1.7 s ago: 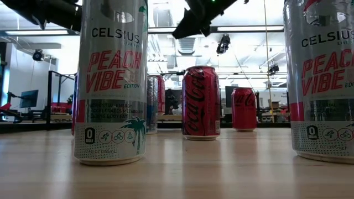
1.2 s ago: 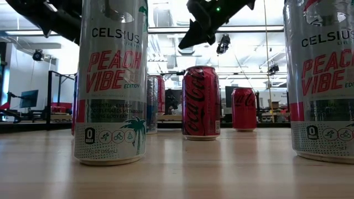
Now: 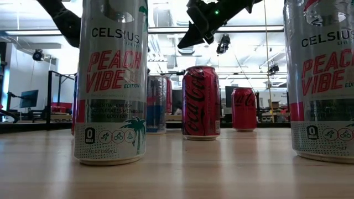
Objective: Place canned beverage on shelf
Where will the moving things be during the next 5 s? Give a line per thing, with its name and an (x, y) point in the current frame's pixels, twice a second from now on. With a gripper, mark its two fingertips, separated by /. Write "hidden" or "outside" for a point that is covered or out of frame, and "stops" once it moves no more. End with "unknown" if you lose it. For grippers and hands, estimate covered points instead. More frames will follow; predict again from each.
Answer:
robot's left gripper: (154, 87)/(154, 87) (150, 74)/(150, 74) (140, 34)/(140, 34) (137, 25)/(137, 25) (136, 23)/(136, 23) (136, 24)/(136, 24) (136, 26)/(136, 26) (147, 52)/(147, 52) (159, 73)/(159, 73) (160, 80)/(160, 80) (157, 82)/(157, 82)
robot's right gripper: (178, 48)/(179, 48) (178, 46)/(178, 46) (175, 43)/(175, 44) (166, 53)/(166, 53) (163, 63)/(163, 63) (166, 62)/(166, 62) (157, 63)/(157, 63) (166, 50)/(166, 50) (171, 48)/(171, 48) stops

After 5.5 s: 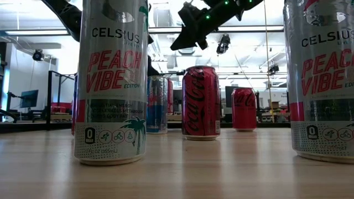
robot's left gripper: (163, 80)/(163, 80) (160, 85)/(160, 85) (158, 85)/(158, 85) (162, 86)/(162, 86) (163, 83)/(163, 83) (144, 47)/(144, 47) (128, 32)/(128, 32) (128, 33)/(128, 33) (137, 43)/(137, 43) (153, 71)/(153, 71) (157, 84)/(157, 84)
robot's right gripper: (171, 49)/(171, 49) (171, 49)/(171, 49) (171, 49)/(171, 49) (172, 50)/(172, 50) (173, 52)/(174, 52) (165, 53)/(165, 54) (163, 67)/(163, 67) (167, 78)/(167, 78) (170, 64)/(170, 64) (180, 58)/(180, 58) (180, 60)/(180, 60)

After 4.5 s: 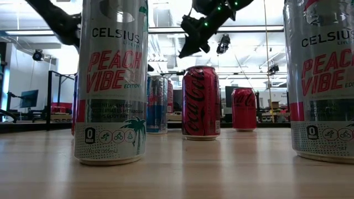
robot's left gripper: (153, 71)/(153, 71) (157, 84)/(157, 84) (159, 85)/(159, 85) (163, 89)/(163, 89) (164, 86)/(164, 86) (152, 58)/(152, 58) (137, 43)/(137, 43) (143, 57)/(143, 57) (159, 73)/(159, 73) (164, 79)/(164, 79) (168, 87)/(168, 87)
robot's right gripper: (180, 58)/(180, 58) (180, 60)/(180, 60) (179, 59)/(179, 59) (179, 59)/(179, 59) (179, 59)/(179, 60) (174, 58)/(174, 58) (166, 68)/(166, 68) (168, 59)/(168, 59) stops

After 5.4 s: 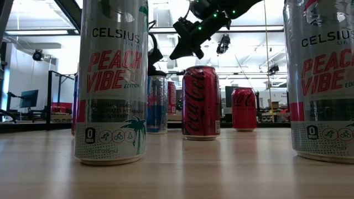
robot's left gripper: (167, 89)/(167, 89) (167, 85)/(167, 85) (153, 52)/(153, 52) (139, 34)/(139, 34) (140, 38)/(140, 38) (154, 59)/(154, 59) (168, 77)/(168, 77) (172, 85)/(172, 85) (171, 86)/(171, 86) (172, 81)/(172, 81) (162, 57)/(162, 57)
robot's right gripper: (170, 58)/(170, 58) (170, 58)/(170, 59) (169, 56)/(169, 56) (164, 68)/(165, 68) (171, 79)/(171, 79) (174, 65)/(174, 65) (178, 62)/(178, 62) (178, 62)/(178, 63) (177, 62)/(177, 62) (177, 62)/(177, 62) (175, 65)/(175, 65)

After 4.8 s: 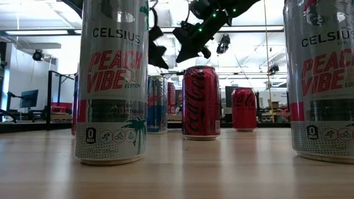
robot's left gripper: (167, 69)/(167, 69) (153, 44)/(153, 44) (153, 54)/(153, 54) (160, 70)/(160, 70) (164, 76)/(164, 76) (168, 81)/(168, 81) (166, 83)/(166, 83) (170, 82)/(170, 82) (167, 83)/(167, 83) (170, 83)/(170, 83) (166, 84)/(166, 84)
robot's right gripper: (177, 62)/(177, 62) (172, 70)/(172, 70) (174, 67)/(174, 67) (181, 55)/(181, 55) (183, 55)/(183, 55) stops

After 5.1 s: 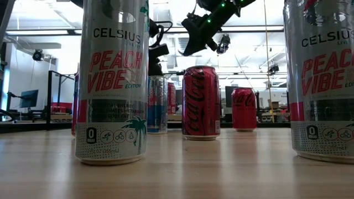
robot's left gripper: (166, 85)/(166, 85) (168, 80)/(168, 80) (165, 78)/(165, 78) (165, 58)/(165, 58) (157, 27)/(157, 27) outside outside outside outside stops
robot's right gripper: (184, 56)/(184, 56) (184, 56)/(184, 56) (184, 56)/(184, 56) (184, 52)/(184, 52) (180, 28)/(180, 29) (170, 9)/(170, 9) (161, 29)/(161, 29) (169, 52)/(170, 52) (168, 49)/(172, 53) (165, 47)/(173, 57) (156, 66)/(166, 70)

